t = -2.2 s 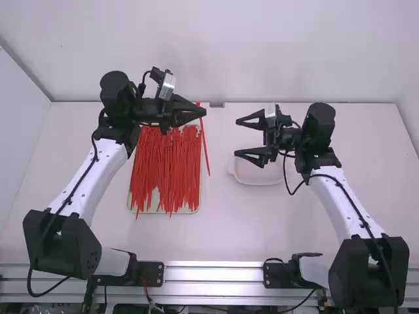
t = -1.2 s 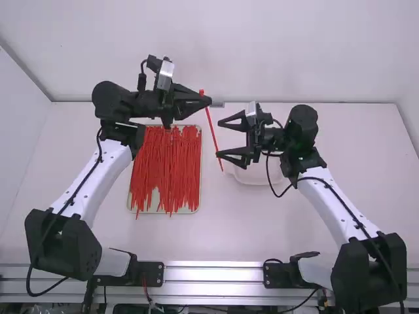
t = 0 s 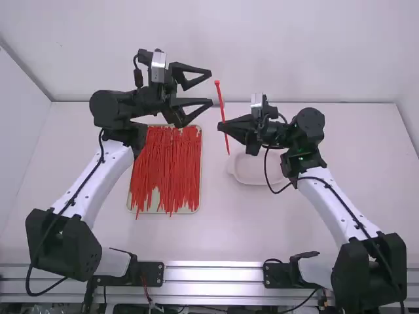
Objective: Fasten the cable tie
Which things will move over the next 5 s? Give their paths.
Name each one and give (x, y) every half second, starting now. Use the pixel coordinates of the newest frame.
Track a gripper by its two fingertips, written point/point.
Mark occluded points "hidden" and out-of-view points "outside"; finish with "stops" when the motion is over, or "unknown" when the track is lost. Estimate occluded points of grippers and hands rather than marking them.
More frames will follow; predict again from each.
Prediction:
red cable tie: (223, 117) (216, 113) (213, 112) (213, 113) (212, 116) (209, 126) (209, 134) (209, 139) (209, 145) stops
robot's left gripper: (211, 73)/(211, 101) (211, 68)/(213, 86) (211, 70)/(213, 83) (212, 74)/(212, 78) (213, 80)/(213, 80) (211, 87)/(211, 87) (205, 94)/(205, 94) (206, 108)/(206, 108) (207, 111)/(207, 111) stops
robot's right gripper: (219, 126)/(219, 126) (210, 124)/(210, 124) (209, 122)/(209, 122) (208, 123)/(208, 123) (207, 131)/(210, 118) (218, 147)/(221, 118) (226, 155)/(228, 123) (225, 162)/(225, 126) (217, 167)/(215, 143) (213, 164)/(212, 156) (213, 161)/(213, 161)

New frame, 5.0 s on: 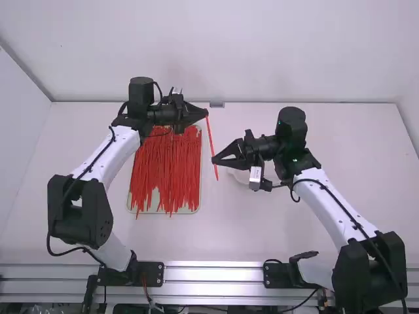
red cable tie: (211, 144) (212, 144) (212, 144) (214, 144) (214, 144) (214, 143) (214, 141) (214, 139) (214, 127) (213, 119) (208, 120)
robot's left gripper: (208, 113)/(208, 113) (211, 112)/(211, 112) (212, 112)/(212, 112) (212, 112)/(212, 112) (212, 112)/(212, 112) (212, 112)/(212, 112) (212, 113)/(212, 113) (213, 114)/(213, 114) (215, 106)/(215, 106) (212, 96)/(212, 96) (212, 101)/(212, 101)
robot's right gripper: (213, 161)/(213, 161) (213, 162)/(213, 162) (213, 162)/(213, 161) (213, 161)/(213, 161) (213, 160)/(213, 160) (213, 160)/(213, 160) (211, 160)/(211, 160) (213, 158)/(213, 158) (209, 147)/(209, 147) (211, 123)/(211, 123) (203, 134)/(203, 134)

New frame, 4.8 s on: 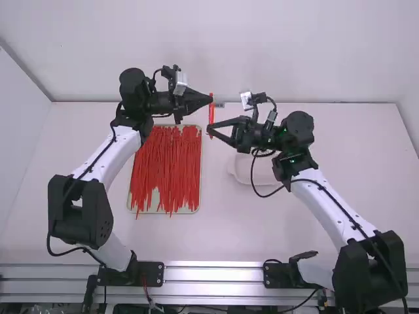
red cable tie: (211, 118) (204, 124) (204, 125) (204, 125) stops
robot's left gripper: (212, 99)/(212, 99) (201, 103)/(201, 103) (199, 103)/(199, 103) (200, 104)/(200, 104) (210, 108)/(210, 108) stops
robot's right gripper: (208, 128)/(208, 128) (203, 135)/(203, 135) (198, 139)/(198, 139) (199, 138)/(199, 138) (199, 135)/(199, 135) (202, 133)/(202, 133) (203, 132)/(203, 132) (203, 132)/(203, 132) (207, 131)/(207, 131) (203, 132)/(203, 132) (204, 130)/(204, 130)

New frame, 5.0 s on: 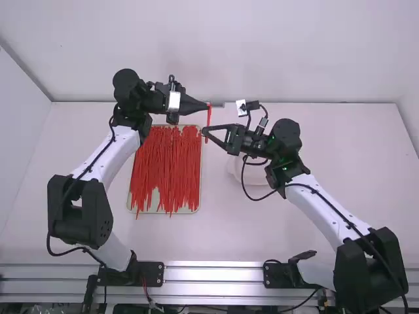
red cable tie: (208, 124) (207, 125) (206, 125) (208, 124) (208, 124) (211, 122) (214, 121) (218, 120) stops
robot's left gripper: (210, 107)/(210, 107) (210, 107)/(210, 107) (210, 107)/(210, 107) (210, 107)/(210, 107) (211, 109)/(211, 109) (214, 112)/(214, 112) (217, 113)/(217, 113) (221, 113)/(221, 113) (223, 111)/(223, 111) (223, 114)/(223, 114) (222, 116)/(222, 116)
robot's right gripper: (204, 130)/(204, 130) (200, 133)/(200, 133) (200, 132)/(200, 132) (203, 131)/(203, 131) (204, 128)/(204, 128) (208, 123)/(208, 123) (212, 120)/(212, 120) (214, 121)/(214, 121) (216, 118)/(216, 118) stops

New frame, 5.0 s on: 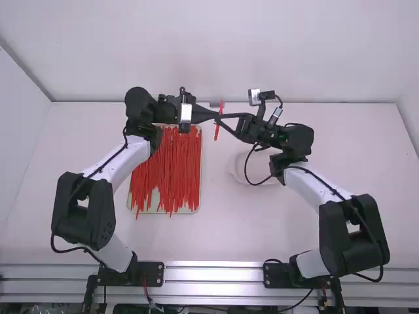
red cable tie: (219, 121) (218, 120) (213, 126) (213, 131) (217, 135) (219, 135) (219, 136) (215, 131) (211, 116) (215, 106) (223, 105)
robot's left gripper: (222, 116)/(222, 116) (220, 117)/(220, 117) (213, 124)/(213, 124) (217, 127)/(217, 127) (220, 130)/(220, 130) (217, 153)/(217, 153) (215, 161)/(215, 161) (209, 157)/(209, 157) (205, 142)/(205, 142) (211, 132)/(211, 132) (211, 130)/(211, 130)
robot's right gripper: (217, 117)/(217, 117) (217, 117)/(217, 117) (224, 107)/(223, 106) (214, 111)/(213, 111) (217, 112)/(217, 112) (219, 103)/(219, 103) (220, 100)/(219, 98) (229, 110)/(227, 106) (227, 119)/(225, 116) (214, 121)/(213, 120) (205, 118)/(205, 118)

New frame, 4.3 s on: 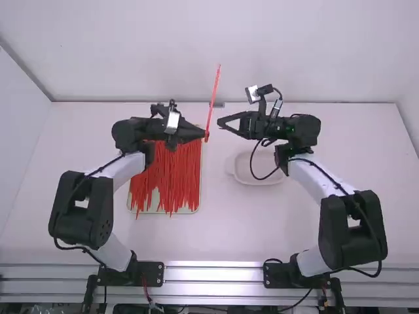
red cable tie: (212, 107) (220, 106) (227, 105) (235, 104) (257, 121) (265, 133) (261, 141) (261, 153) (261, 158) (262, 163) (262, 165)
robot's left gripper: (209, 134)/(209, 134) (211, 131)/(211, 131) (212, 128)/(212, 129) (198, 114)/(198, 134) (178, 143)/(191, 144) (168, 146)/(185, 147) (173, 145)/(188, 148) (173, 145)/(187, 148) (158, 140)/(179, 144) (142, 135)/(166, 139) (143, 132)/(166, 136)
robot's right gripper: (220, 123)/(218, 121) (208, 118)/(207, 118) (210, 119)/(210, 119) (229, 121)/(229, 121) (248, 133)/(248, 133) (257, 145)/(257, 145) (256, 151)/(256, 151) (246, 153)/(269, 154) (262, 140)/(288, 142) (277, 129)/(306, 131) (286, 125)/(313, 125)

